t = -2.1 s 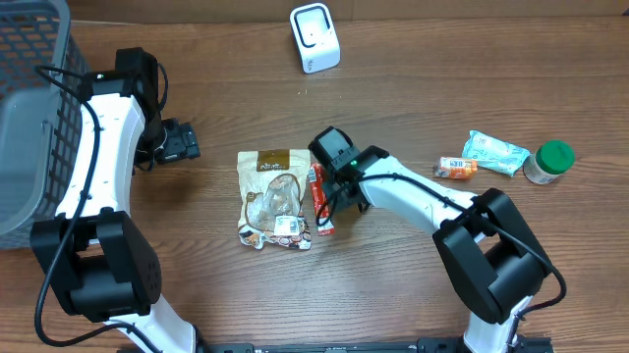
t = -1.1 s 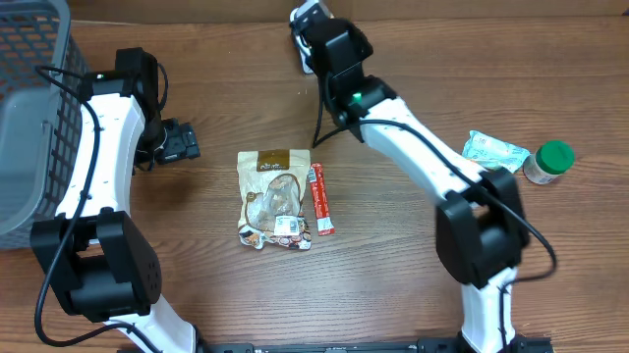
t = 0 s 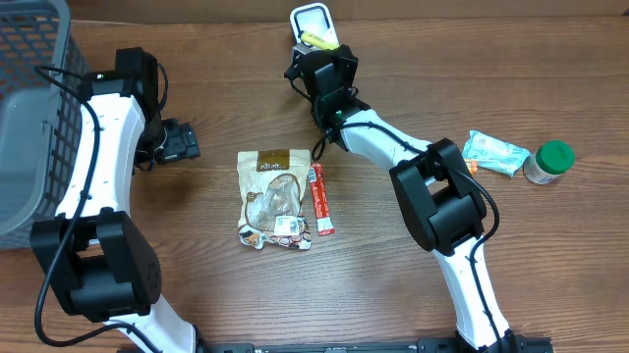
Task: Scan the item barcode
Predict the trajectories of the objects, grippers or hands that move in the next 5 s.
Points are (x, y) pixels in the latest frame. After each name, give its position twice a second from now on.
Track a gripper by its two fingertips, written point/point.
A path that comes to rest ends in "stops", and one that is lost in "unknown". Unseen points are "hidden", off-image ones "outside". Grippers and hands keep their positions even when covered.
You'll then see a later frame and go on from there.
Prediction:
yellow highlighter: (318, 41) (316, 45) (321, 26) (330, 25) (340, 40) (355, 44) hidden hidden hidden (487, 130) (487, 130)
small orange pack: (456, 168) (456, 168) (456, 168) (456, 168) (456, 168) (456, 168) (456, 168) (456, 168) (438, 169) (410, 167) hidden
robot's right gripper: (346, 55)/(347, 52) (344, 67)/(344, 63) (349, 25)/(350, 22) (357, 55)/(358, 52) (363, 55)/(365, 52) (397, 80)/(399, 77) (459, 143)/(463, 142) (469, 158)/(493, 159) (429, 150)/(452, 152) (373, 149)/(395, 147) (336, 196)/(355, 191)

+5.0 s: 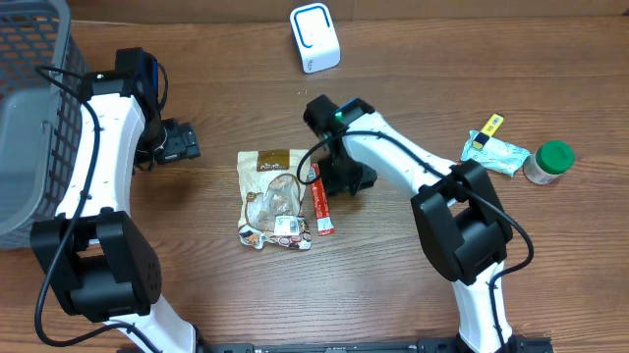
red stick packet: (320, 199) (319, 200) (317, 200) (316, 202) (316, 203) (337, 201) (334, 183) (318, 138) (297, 79) (305, 27) (309, 12)
robot's right gripper: (336, 196)/(355, 191) (331, 218)/(344, 214) (328, 213)/(342, 210) (316, 210)/(327, 209) (310, 217)/(319, 216) (335, 219)/(335, 219) (340, 202)/(340, 202) (322, 170)/(322, 170) (300, 101)/(300, 101) (316, 40)/(316, 40) (308, 9)/(308, 9)

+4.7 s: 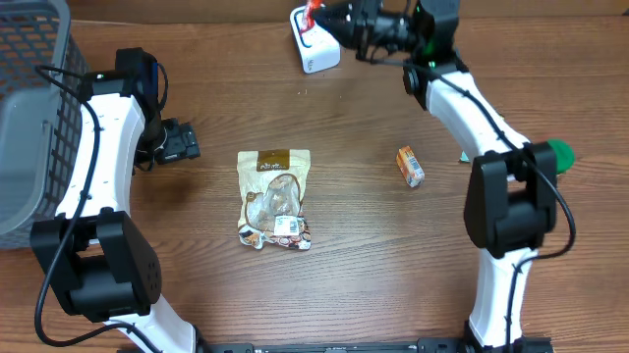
red stick packet: (312, 8) (308, 15) (308, 43) (308, 54) (308, 54) (318, 68) (330, 85) (352, 110) (409, 152) (466, 182) (466, 183)
small orange pack: (410, 167) (410, 167) (410, 167) (410, 167) (410, 167) (410, 167) (410, 167) (410, 167) (437, 173) (485, 183) hidden
robot's right gripper: (313, 15)/(313, 15) (307, 30)/(307, 30) (307, 59)/(307, 59) (308, 69)/(308, 69) (308, 69)/(308, 69) (310, 21)/(310, 22) (306, 59)/(306, 59) (359, 117)/(359, 117) (414, 184)/(414, 184) (472, 196)/(487, 199) (426, 146)/(450, 150)

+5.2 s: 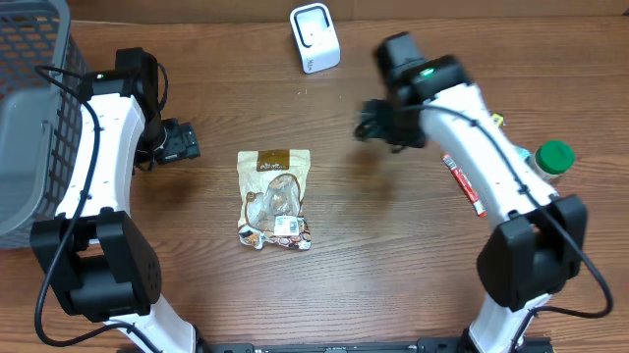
beige snack pouch: (274, 199) (274, 199) (274, 199) (274, 199) (275, 202) (277, 206) (277, 208) (277, 208) (302, 207) (344, 206) (356, 203)
robot's right gripper: (357, 135)/(397, 139) (261, 196)/(304, 190) (267, 206)/(309, 200) (262, 198)/(305, 192) (281, 150)/(321, 150) (353, 186)/(395, 186) (336, 166)/(336, 166) (287, 176)/(287, 176) (287, 196)/(287, 196) (358, 196)/(358, 196) (362, 193)/(362, 193)

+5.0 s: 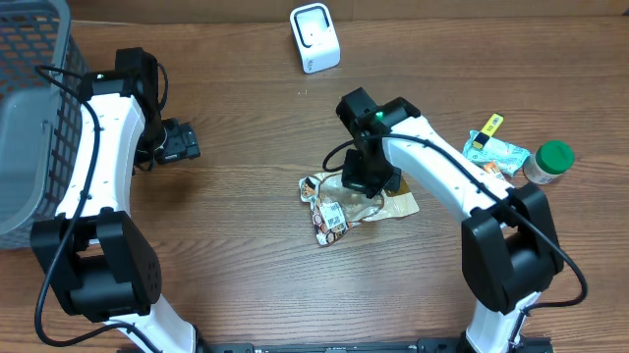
beige snack pouch: (356, 203) (349, 205) (338, 207) (339, 205) (340, 204) (338, 201) (331, 202) stops
robot's left gripper: (142, 173)/(191, 158) (142, 168)/(190, 152) (200, 148)/(224, 132) (271, 203)/(294, 196) (290, 222)/(317, 217) (292, 228)/(313, 223) (291, 229)/(311, 224) stops
robot's right gripper: (362, 193)/(362, 193) (340, 205)/(342, 205) (333, 193)/(357, 192) (357, 183)/(386, 181) (350, 188)/(378, 185) (347, 199)/(374, 198) (334, 205)/(349, 206) (327, 196)/(345, 197) (325, 168)/(355, 168) (336, 174)/(372, 173) (325, 195)/(355, 192)

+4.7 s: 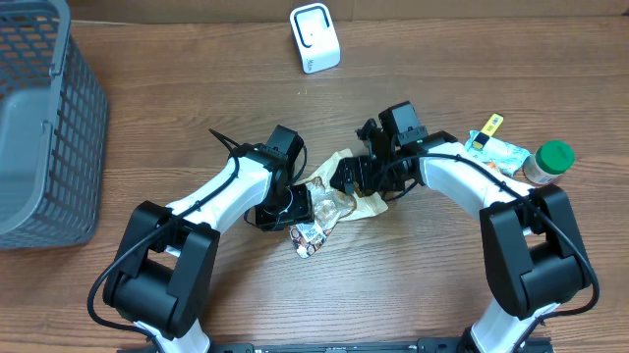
beige snack pouch: (332, 201) (327, 202) (322, 203) (319, 204) (315, 206) (304, 207) (294, 184) (271, 37) hidden hidden hidden
robot's left gripper: (287, 228)/(310, 223) (287, 228)/(310, 223) (287, 229)/(310, 223) (286, 228)/(310, 222) (289, 227)/(307, 223) (248, 191)/(269, 187) (170, 159)/(208, 146) (167, 147)/(211, 136) stops
robot's right gripper: (333, 187)/(367, 184) (325, 201)/(346, 199) (325, 202)/(335, 202) (319, 205)/(332, 204) (319, 207)/(326, 206) (316, 210)/(322, 209) (311, 194)/(316, 193) (300, 41)/(309, 37) outside outside (318, 8)/(325, 2)

